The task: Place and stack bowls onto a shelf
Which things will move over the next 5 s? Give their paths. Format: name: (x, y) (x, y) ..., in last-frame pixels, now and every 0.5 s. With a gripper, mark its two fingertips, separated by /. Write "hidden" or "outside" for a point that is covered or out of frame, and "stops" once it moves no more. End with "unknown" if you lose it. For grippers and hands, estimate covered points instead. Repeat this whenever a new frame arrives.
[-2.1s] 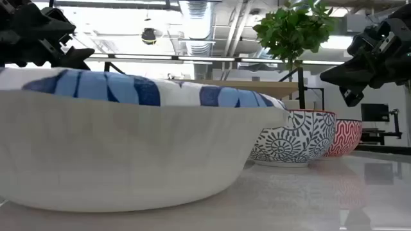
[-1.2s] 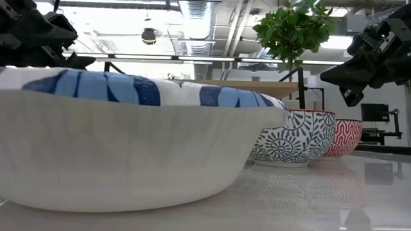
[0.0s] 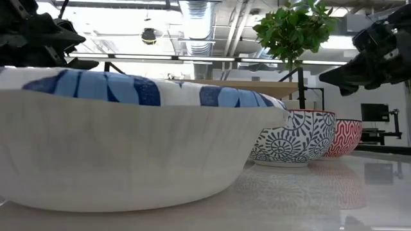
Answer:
robot's left gripper: (96, 63)/(84, 42) (110, 22)/(102, 1) outside outside (20, 42)/(0, 17) (17, 111)/outside (25, 126)/(7, 116) (19, 136)/(10, 131) (13, 137)/(13, 137) (48, 63)/(48, 63) outside

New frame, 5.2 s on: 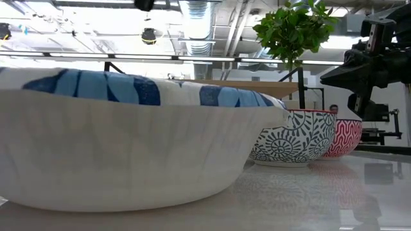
white paper bowl with blue rim: hidden (241, 40) (239, 55) (237, 71) stops
robot's left gripper: outside (218, 39)/(218, 39) (216, 68)/(216, 68) (213, 70)/(215, 69) (209, 73)/(219, 67) (192, 58)/(201, 51) (137, 6)/outside (97, 58)/(87, 53) (85, 88)/(106, 79) (83, 128)/(107, 118) (104, 141)/(126, 128)

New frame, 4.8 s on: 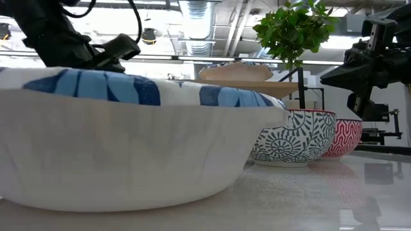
white paper bowl with blue rim: hidden hidden hidden hidden (184, 1) hidden (231, 40) (233, 48) (236, 60) (239, 67) (240, 69)
gray floral ceramic bowl: (283, 137) (283, 137) (284, 137) (288, 137) stops
robot's left gripper: (101, 135)/(124, 122) (114, 147)/(127, 140) (123, 134)/(123, 133) (130, 96)/(130, 96) outside outside (206, 26)/(206, 26) (209, 62)/(209, 62) (212, 64)/(212, 63) (209, 68)/(216, 62) (200, 74)/(210, 67)

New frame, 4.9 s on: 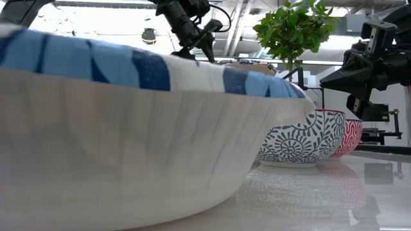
white paper bowl with blue rim: hidden hidden hidden hidden hidden hidden hidden (75, 7) (170, 2) (205, 4) (231, 11)
white paper bowl with blue rim: (119, 131) (119, 131) (119, 131) (119, 131) (119, 131) (119, 131) (132, 131) (137, 131) stops
robot's left gripper: (204, 74)/(213, 67) (146, 40)/(152, 30) (67, 4)/outside outside outside outside outside outside outside (195, 6)/(195, 6) (200, 19)/(200, 19)

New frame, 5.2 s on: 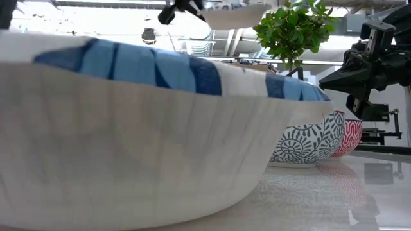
white paper bowl with blue rim: (236, 15) (239, 53) (239, 61) (239, 62) (240, 66) stops
white paper bowl with blue rim: (137, 131) (137, 131) (137, 131) (137, 131) (137, 131) (137, 131) (137, 131) (137, 131) (137, 131) (118, 113) (143, 29)
robot's left gripper: (209, 23)/(209, 23) (214, 57)/(214, 57) (213, 60)/(213, 60) (212, 61)/(217, 58) (202, 67)/(212, 61) (169, 28)/(174, 17) (139, 58)/(141, 47) (129, 110)/(130, 92) (119, 150)/(117, 138) (99, 134)/(99, 133) (129, 36)/(129, 36)

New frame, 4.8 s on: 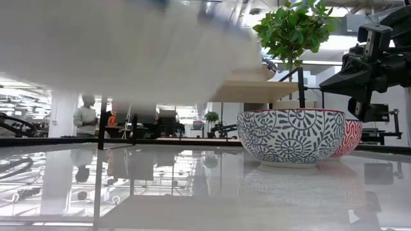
white paper bowl with blue rim: (112, 44) (189, 8) (209, 1) (216, 6) (226, 29) (236, 51) (239, 58) (239, 61) stops
robot's left gripper: (93, 75)/(93, 75) (163, 18)/(163, 18) (193, 14)/(193, 14) (203, 12)/(203, 12) (210, 34)/(210, 34) (212, 61)/(212, 61) (213, 63)/(215, 61) (212, 65)/(219, 59) (205, 66)/(214, 60) outside outside
robot's right gripper: (323, 88)/(323, 91) (323, 88)/(323, 91) (323, 88)/(323, 91) (323, 88)/(323, 91) (323, 88)/(323, 91) (323, 88)/(323, 91) (323, 88)/(323, 91) (323, 88)/(323, 91) (323, 88)/(323, 91) (323, 88)/(323, 91) (334, 110)/(334, 113)

